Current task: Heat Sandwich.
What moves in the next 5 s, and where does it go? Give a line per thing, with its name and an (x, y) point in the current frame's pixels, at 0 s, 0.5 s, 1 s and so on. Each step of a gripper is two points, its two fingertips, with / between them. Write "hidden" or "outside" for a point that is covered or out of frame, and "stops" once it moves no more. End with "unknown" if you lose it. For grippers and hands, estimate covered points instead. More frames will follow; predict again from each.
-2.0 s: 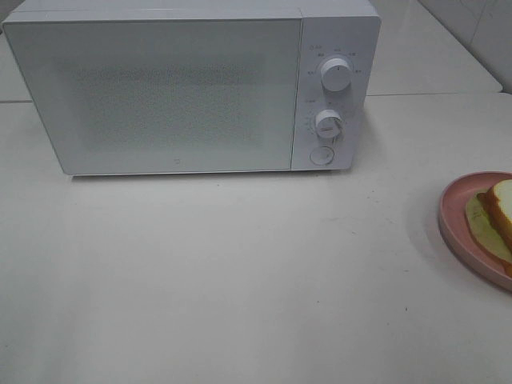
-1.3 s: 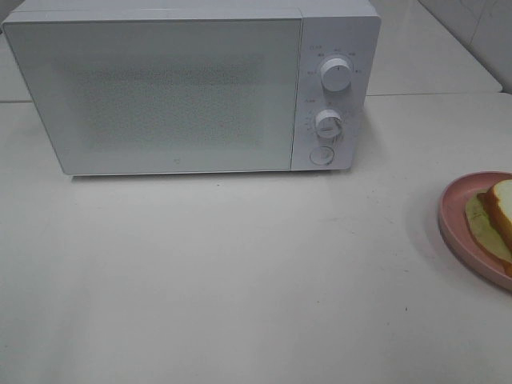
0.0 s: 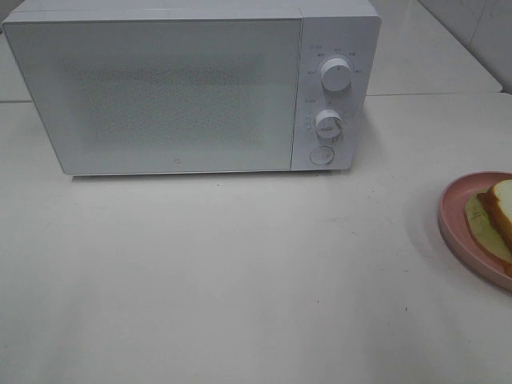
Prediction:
black robot gripper: outside outside (434, 85)/(440, 82) (384, 111)/(390, 108) (337, 149)/(343, 147) (324, 170)/(330, 169) (334, 167)/(338, 171) (344, 171)/(346, 176) (344, 182)/(346, 187) (329, 182)/(330, 188) (323, 166)/(324, 172)

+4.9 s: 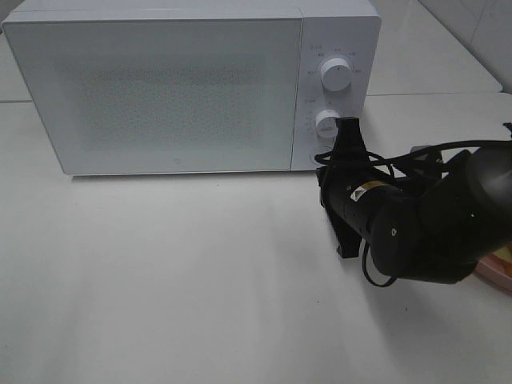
white microwave door: (164, 96) (164, 96) (164, 96) (164, 97) (164, 98) (162, 110) (114, 156) (90, 173) stops
black robot gripper: (322, 170)/(323, 175) (326, 152)/(326, 158) (319, 150)/(320, 156) (319, 151)/(320, 157) (319, 152)/(319, 157) (318, 152)/(318, 158) (317, 151)/(318, 157) (318, 150)/(318, 155) (328, 143)/(329, 148) (330, 157)/(333, 161) (326, 185)/(331, 188)

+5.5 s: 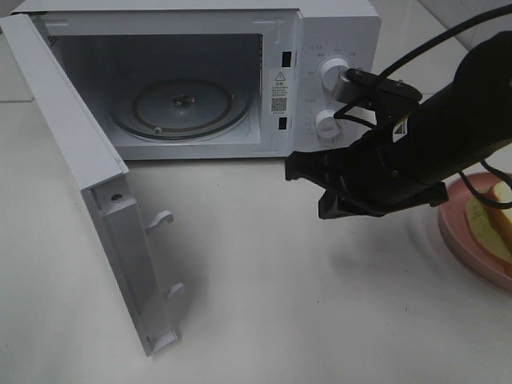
pink plate: (510, 234) (510, 234) (510, 234) (510, 234) (510, 234) (510, 234) (510, 234) (510, 232) (510, 231) (510, 227) (510, 217)
sandwich: (510, 220) (510, 220) (510, 220) (510, 220) (510, 220) (510, 220) (510, 220) (510, 219) (510, 218) (510, 214) (510, 204)
black robot gripper: (322, 213)/(329, 214) (361, 232)/(368, 232) (393, 233)/(424, 228) (422, 220)/(491, 210) (417, 234)/(492, 221) (413, 253)/(483, 236) (421, 266)/(474, 250) (448, 254)/(468, 244) (457, 254)/(469, 244) (460, 253)/(472, 242) (462, 248)/(475, 236)

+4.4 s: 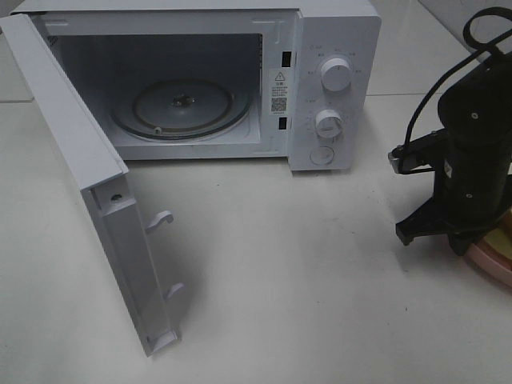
pink plate: (510, 229) (510, 218) (510, 213) (510, 221) (494, 226) (450, 227) (391, 216) (334, 199) (294, 186) (283, 180) (270, 185)
sandwich: (510, 216) (510, 205) (510, 200) (510, 208) (497, 213) (454, 213) (393, 200) (334, 185) (295, 172) (282, 166) (269, 171)
black robot gripper: (460, 255)/(471, 244) (462, 246)/(474, 234) (466, 254)/(478, 240) (462, 270)/(475, 253) (449, 274)/(461, 256) (426, 265)/(434, 246) (394, 243)/(399, 225) (360, 224)/(363, 206) (335, 215)/(338, 198) (332, 206)/(334, 189) (329, 203)/(330, 187)

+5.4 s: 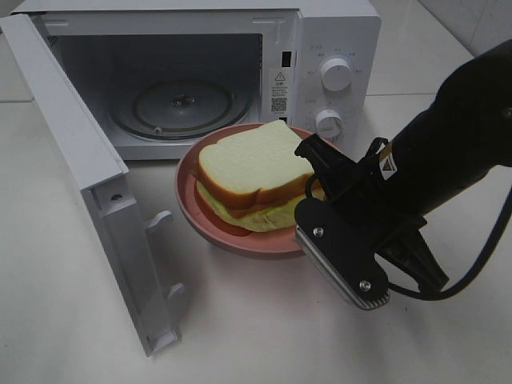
pink plate: (260, 189) (244, 173) (213, 151) (183, 139) (165, 128) (154, 105) (159, 95) (170, 94) (170, 99) (171, 104) (171, 104)
sandwich: (258, 175) (242, 160) (211, 138) (181, 127) (162, 117) (154, 94) (159, 84) (170, 84) (170, 89) (171, 94) (171, 94)
black robot gripper: (326, 202)/(328, 186) (312, 185)/(313, 169) (280, 161)/(282, 146) (247, 149)/(249, 135) (222, 136)/(224, 123) (203, 112)/(205, 100) (200, 102)/(202, 91) (200, 107)/(201, 94) (198, 115)/(199, 93) (197, 124)/(197, 90) (211, 144)/(208, 79)

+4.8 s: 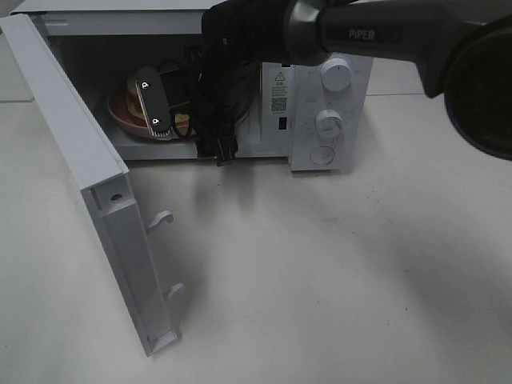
black robot gripper: (203, 133)/(202, 82) (223, 160)/(218, 75) (247, 170)/(243, 76) (280, 185)/(279, 85) (334, 210)/(357, 131) outside outside outside outside outside outside

